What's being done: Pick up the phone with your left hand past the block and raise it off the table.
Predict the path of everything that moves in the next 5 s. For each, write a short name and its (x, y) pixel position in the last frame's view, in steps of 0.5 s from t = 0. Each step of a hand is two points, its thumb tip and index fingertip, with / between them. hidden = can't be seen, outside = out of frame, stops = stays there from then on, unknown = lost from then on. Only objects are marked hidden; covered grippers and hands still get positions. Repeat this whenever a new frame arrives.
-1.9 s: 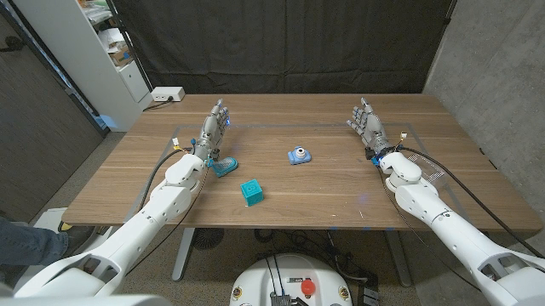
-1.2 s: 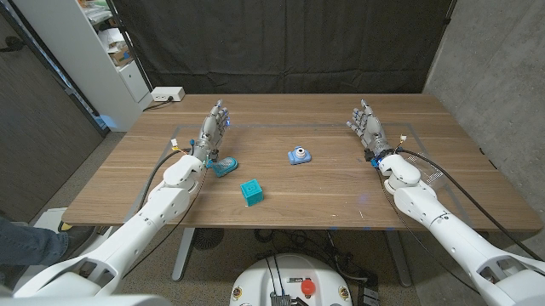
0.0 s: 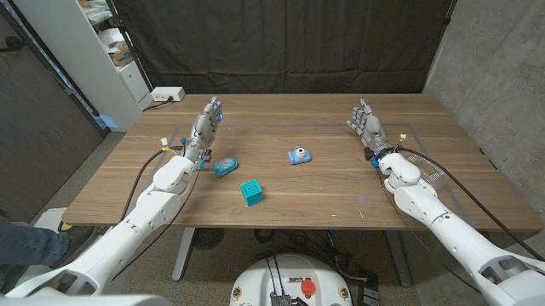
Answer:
left robot hand: (215, 98)/(220, 103) (211, 98)/(215, 103) (208, 99)/(211, 103) (207, 102)/(210, 104) (206, 105)/(209, 106) (205, 109)/(207, 110) (204, 111)/(203, 112) (203, 116)/(200, 113) (204, 120)/(198, 113) (207, 123)/(198, 112) (209, 125)/(199, 112)

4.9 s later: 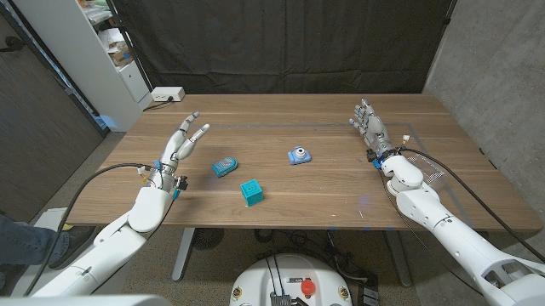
left robot hand: (209, 125)/(198, 112) (213, 128)/(199, 111) (217, 131)/(200, 112) (221, 135)/(201, 113) (223, 140)/(203, 116) (224, 144)/(207, 121) (226, 149)/(210, 125) (227, 153)/(211, 130) (228, 158)/(213, 135) (229, 160)/(215, 139) (231, 163)/(219, 141)

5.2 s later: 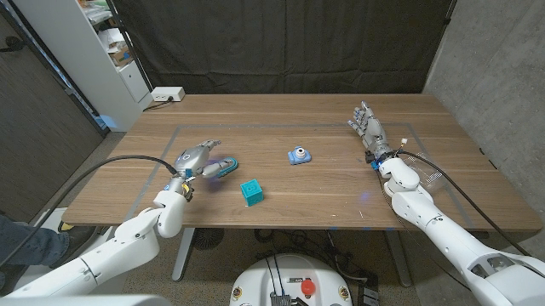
left robot hand: (232, 163)/(221, 142) (234, 165)/(224, 145) (234, 166)/(226, 148) (233, 167)/(227, 150) (232, 168)/(228, 152) (231, 169)/(228, 155) (231, 169)/(228, 155) (231, 169)/(228, 155) (232, 168)/(228, 155) (232, 166)/(228, 152) (232, 161)/(228, 147)

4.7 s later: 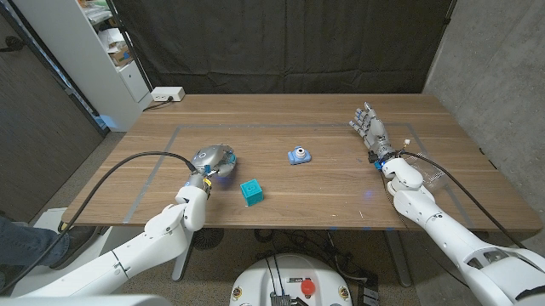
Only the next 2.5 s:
teal toy phone: (223, 161) (223, 154) (222, 148) (222, 142) (222, 136) (221, 133)
left robot hand: (232, 165)/(228, 150) (232, 159)/(228, 144) (232, 153)/(227, 137) (231, 147)/(227, 131) (230, 142)/(227, 126) (230, 139)/(227, 122)

